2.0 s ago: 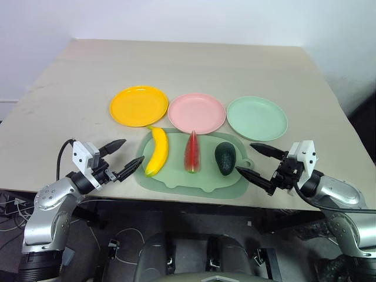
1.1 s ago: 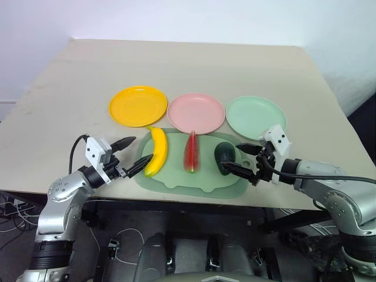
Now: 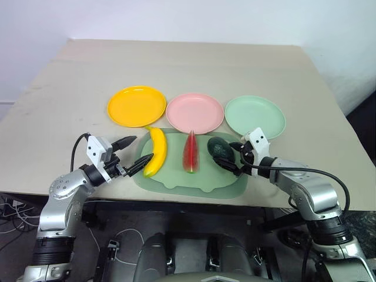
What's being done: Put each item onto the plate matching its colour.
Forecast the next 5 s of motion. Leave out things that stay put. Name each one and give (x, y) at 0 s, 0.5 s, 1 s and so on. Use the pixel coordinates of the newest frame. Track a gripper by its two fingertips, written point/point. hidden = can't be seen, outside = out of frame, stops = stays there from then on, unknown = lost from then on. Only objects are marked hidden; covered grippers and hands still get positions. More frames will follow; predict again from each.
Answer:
dark green avocado: (221, 150) (223, 136) (243, 115) (248, 113) (250, 112) (247, 112) (248, 112) hidden hidden hidden hidden
red watermelon slice: (191, 153) (189, 153) (187, 153) (188, 153) (188, 153) (188, 153) (184, 154) (184, 142) (187, 122) (190, 101) (183, 103)
yellow banana: (157, 152) (155, 152) (153, 153) (153, 153) (155, 152) (153, 153) (153, 153) (152, 153) (149, 154) stops
yellow plate: (137, 106) (135, 106) (131, 107) (132, 107) (134, 106) (132, 107) (132, 107) (130, 107) (127, 107) stops
left gripper: (137, 136)/(154, 153) (134, 138)/(151, 155) (131, 138)/(149, 155) (128, 139)/(147, 156) (128, 135)/(147, 152) (130, 135)/(148, 152) (130, 138)/(149, 155) (130, 139)/(148, 156) (129, 140)/(148, 157) (129, 142)/(147, 159) (126, 139)/(145, 156)
right gripper: (227, 145)/(213, 158) (229, 130)/(214, 141) (245, 109)/(234, 120) (256, 94)/(237, 100) (217, 130)/(199, 139) (197, 140)/(179, 146) (193, 148)/(178, 160) (193, 139)/(180, 151) (193, 120)/(181, 130) (194, 101)/(183, 110) (193, 92)/(178, 101)

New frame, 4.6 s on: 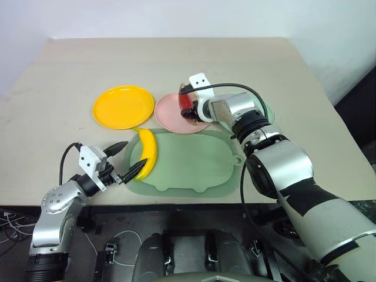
red watermelon slice: (187, 103) (182, 103) (177, 104) (179, 105) (181, 106) stops
yellow banana: (147, 155) (148, 154) (150, 153) (151, 153) (153, 152) (154, 151) (154, 145) (153, 138) (144, 117) (135, 108) (133, 104)
yellow plate: (124, 107) (125, 107) (127, 106) (129, 107) (132, 107) (133, 107) (133, 105) stops
left gripper: (129, 142)/(147, 159) (125, 139)/(145, 156) (123, 136)/(144, 152) (130, 135)/(151, 148) (136, 134)/(159, 144) (141, 132)/(164, 138) (142, 132)/(163, 137) (144, 132)/(162, 136) (134, 116)/(153, 119) (127, 108)/(145, 109) (125, 103)/(142, 103)
right gripper: (192, 104)/(181, 113) (193, 89)/(177, 98) (195, 81)/(175, 91) (202, 103)/(185, 118) (209, 124)/(195, 145) (213, 137)/(201, 161) (213, 135)/(201, 159) (213, 133)/(200, 157) (213, 137)/(200, 161) (213, 137)/(200, 160) (214, 135)/(200, 157)

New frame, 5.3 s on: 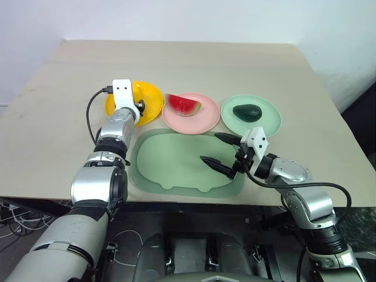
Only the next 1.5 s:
left gripper: (122, 102)/(143, 102) (135, 95)/(163, 101) (163, 128)/(182, 147) (132, 134)/(154, 153)
right gripper: (214, 135)/(200, 156) (213, 129)/(197, 152) (213, 130)/(198, 152) (223, 136)/(210, 158)

